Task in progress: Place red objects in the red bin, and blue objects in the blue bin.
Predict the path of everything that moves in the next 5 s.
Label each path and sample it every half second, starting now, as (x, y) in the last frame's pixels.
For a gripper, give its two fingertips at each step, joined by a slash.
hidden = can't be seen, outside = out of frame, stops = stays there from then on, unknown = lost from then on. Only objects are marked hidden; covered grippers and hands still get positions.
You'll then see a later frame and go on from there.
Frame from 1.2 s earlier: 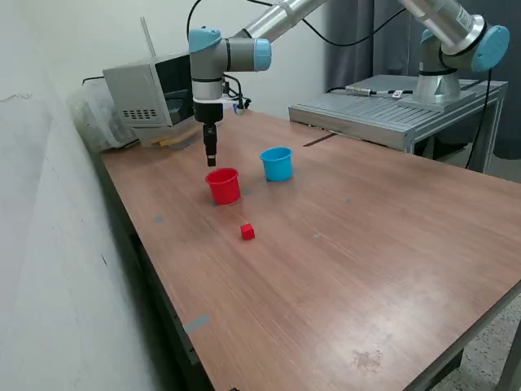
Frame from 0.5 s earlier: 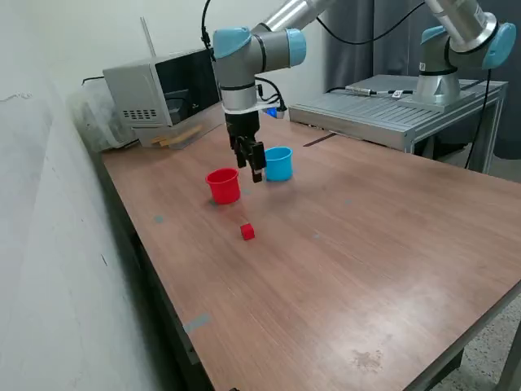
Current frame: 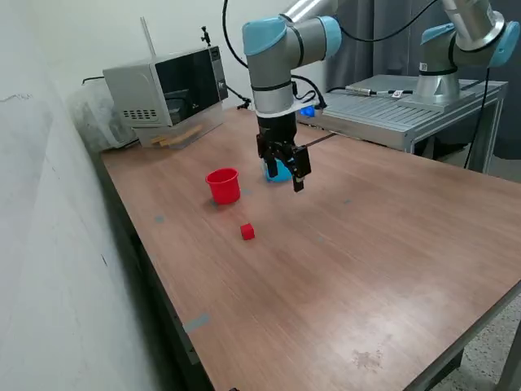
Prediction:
small red cube: (247, 232) (247, 232) (247, 232) (247, 232) (247, 232) (247, 232) (246, 231) (244, 229) (234, 214) (211, 182) (209, 169)
gripper: (276, 177)/(299, 190) (274, 188)/(297, 201) (257, 206)/(276, 221) (241, 212)/(257, 228) (238, 214)/(250, 231) (239, 217)/(251, 234) (243, 227)/(248, 233) (242, 230)/(242, 230) (231, 217)/(231, 217) (205, 179)/(205, 179) (207, 168)/(207, 168)

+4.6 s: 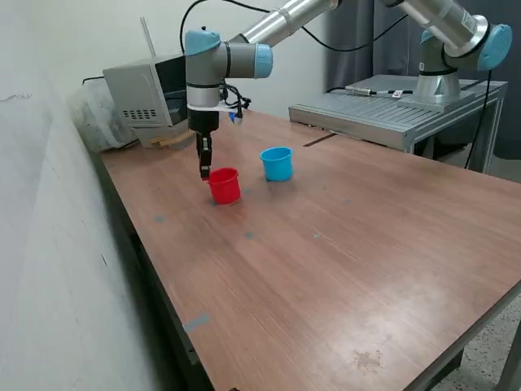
small red cube: (207, 175) (210, 167) (221, 169) hidden hidden hidden hidden hidden hidden hidden hidden
gripper: (204, 175)/(204, 175) (208, 167)/(208, 167) (219, 168)/(219, 168) (221, 163)/(223, 172) (223, 150)/(226, 164) (252, 113)/(262, 123) (292, 63)/(309, 69) (321, 42)/(341, 45) (340, 37)/(362, 40) (349, 41)/(372, 44) (352, 42)/(375, 45)

